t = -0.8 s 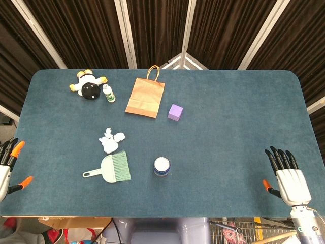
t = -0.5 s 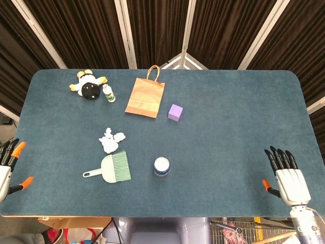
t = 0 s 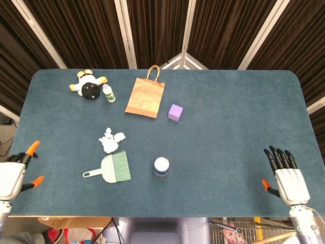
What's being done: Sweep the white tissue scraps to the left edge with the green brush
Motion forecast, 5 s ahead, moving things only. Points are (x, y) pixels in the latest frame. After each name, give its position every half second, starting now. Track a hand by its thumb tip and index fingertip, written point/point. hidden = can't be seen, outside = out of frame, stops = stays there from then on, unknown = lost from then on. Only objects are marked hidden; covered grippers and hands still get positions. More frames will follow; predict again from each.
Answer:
green hand brush: (111, 168) (111, 168) (111, 168) (111, 168) (111, 168) (109, 170) (107, 162) (116, 149) (115, 144) (101, 140) (70, 128)
large white tissue scrap: (109, 142) (109, 142) (109, 142) (109, 142) (109, 142) (109, 142) (109, 142) (109, 142) hidden hidden (84, 146)
small white tissue scrap: (119, 137) (119, 137) (119, 137) (119, 137) (119, 137) (119, 137) (119, 137) hidden hidden hidden (102, 136)
left robot hand: (43, 177)/(39, 142) (67, 183)/(68, 169) (80, 180)/(80, 168) (91, 177)/(90, 166) (95, 176)/(94, 167) (92, 174)/(93, 167) (87, 160)/(89, 154) (97, 146)/(99, 139) (98, 140)/(99, 133) (85, 136)/(86, 130) (51, 127)/(52, 121)

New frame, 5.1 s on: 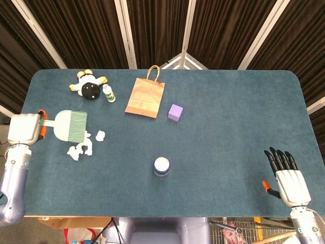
green hand brush: (66, 126) (110, 142) (92, 140) (47, 129) (78, 141) (77, 144) (48, 131) (47, 131) (73, 149) (54, 139) (48, 131)
large white tissue scrap: (80, 146) (80, 146) (80, 146) (80, 146) (80, 146) (80, 146) (80, 146) (80, 146) (80, 145) (75, 143) (70, 141)
small white tissue scrap: (101, 136) (101, 136) hidden (79, 127) (78, 122) stops
left robot hand: (45, 125)/(46, 119) (93, 138)/(94, 133) (75, 138)/(76, 132) (26, 130)/(26, 125) (59, 140)/(60, 134) (58, 143)/(59, 137) (26, 134)/(27, 128) (25, 134)/(25, 128) (54, 146)/(56, 141) (34, 139)/(34, 134) (25, 134)/(26, 128)

